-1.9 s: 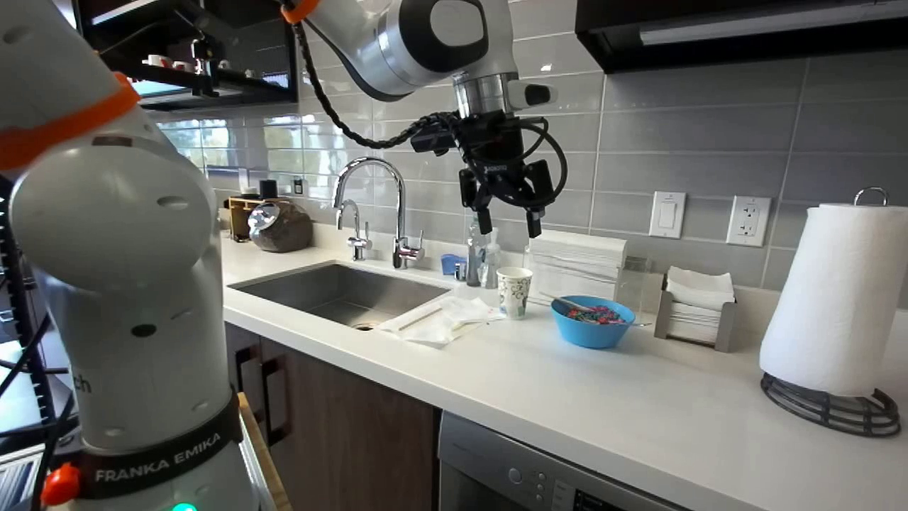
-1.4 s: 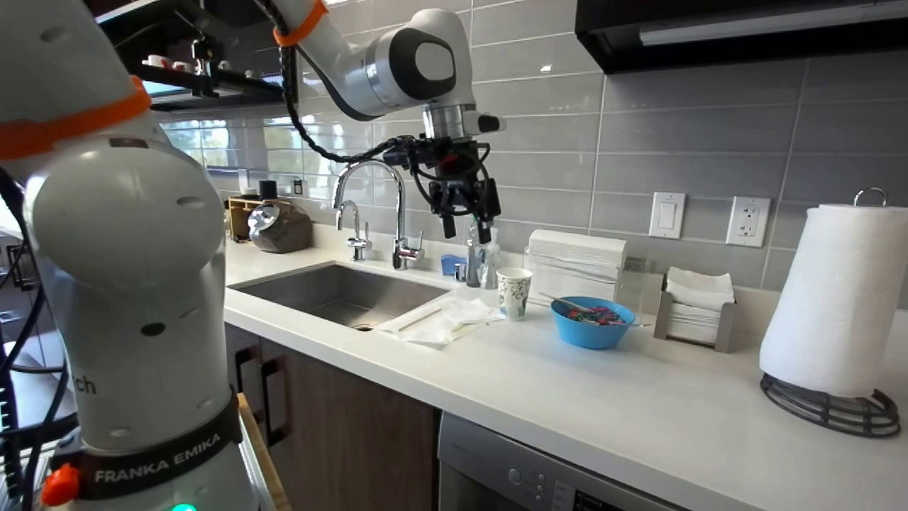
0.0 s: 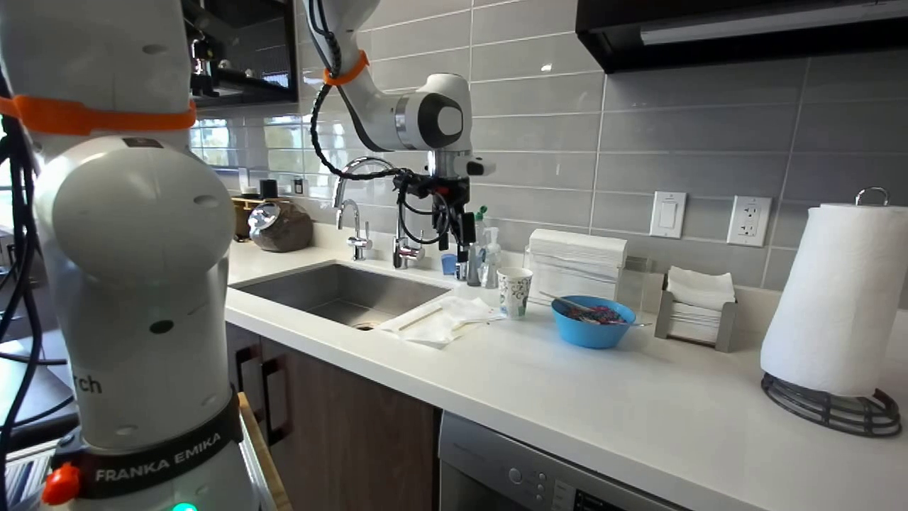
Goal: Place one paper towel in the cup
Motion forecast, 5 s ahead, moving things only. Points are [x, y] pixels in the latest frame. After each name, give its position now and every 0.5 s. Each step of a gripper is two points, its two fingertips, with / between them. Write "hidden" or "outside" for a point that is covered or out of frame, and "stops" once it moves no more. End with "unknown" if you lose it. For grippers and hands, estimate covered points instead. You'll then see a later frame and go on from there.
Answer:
gripper: [463, 261]/[445, 251] [461, 278]/[445, 265] [466, 293]/[455, 284] [475, 302]/[470, 298] [484, 308]/[480, 306] [489, 312]/[486, 310] [490, 312]/[488, 311] [489, 306]/[489, 306] [488, 292]/[488, 292] [487, 298]/[485, 296] [489, 306]/[485, 303]

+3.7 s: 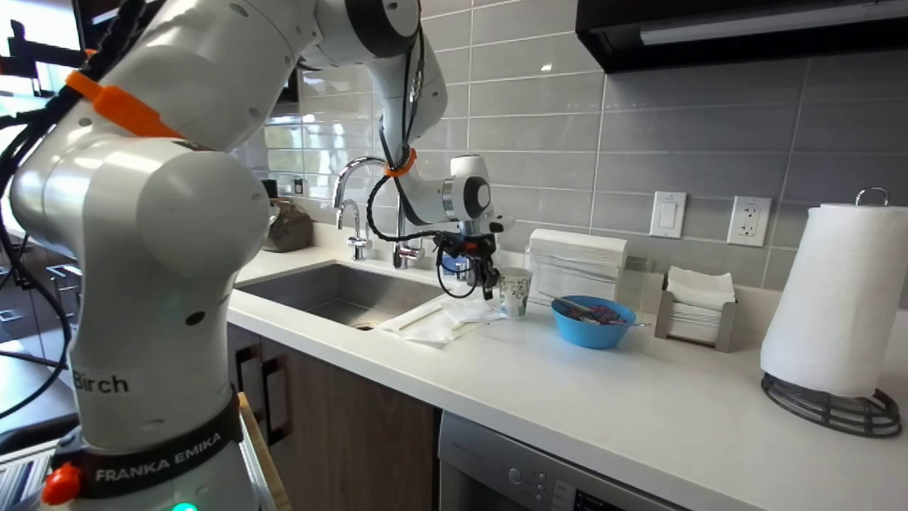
gripper: [489, 298]/[489, 298] [487, 293]/[487, 292] [488, 304]/[484, 300] [490, 307]/[487, 305] [491, 312]/[488, 309] [491, 311]/[489, 310] [491, 309]/[490, 308] [491, 299]/[490, 298] [487, 269]/[486, 268] [498, 249]/[497, 248] [505, 263]/[504, 262]

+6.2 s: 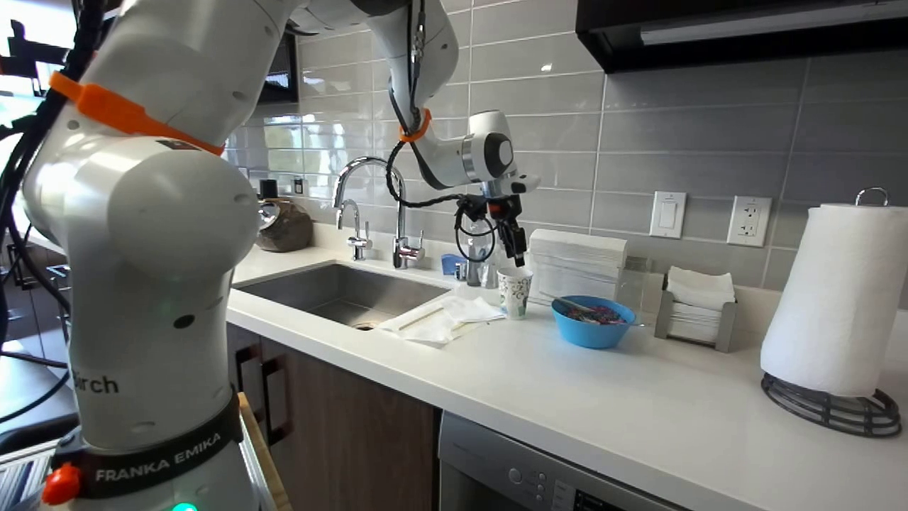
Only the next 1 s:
gripper: [521, 265]/[512, 257] [513, 254]/[495, 244] [484, 245]/[456, 235]

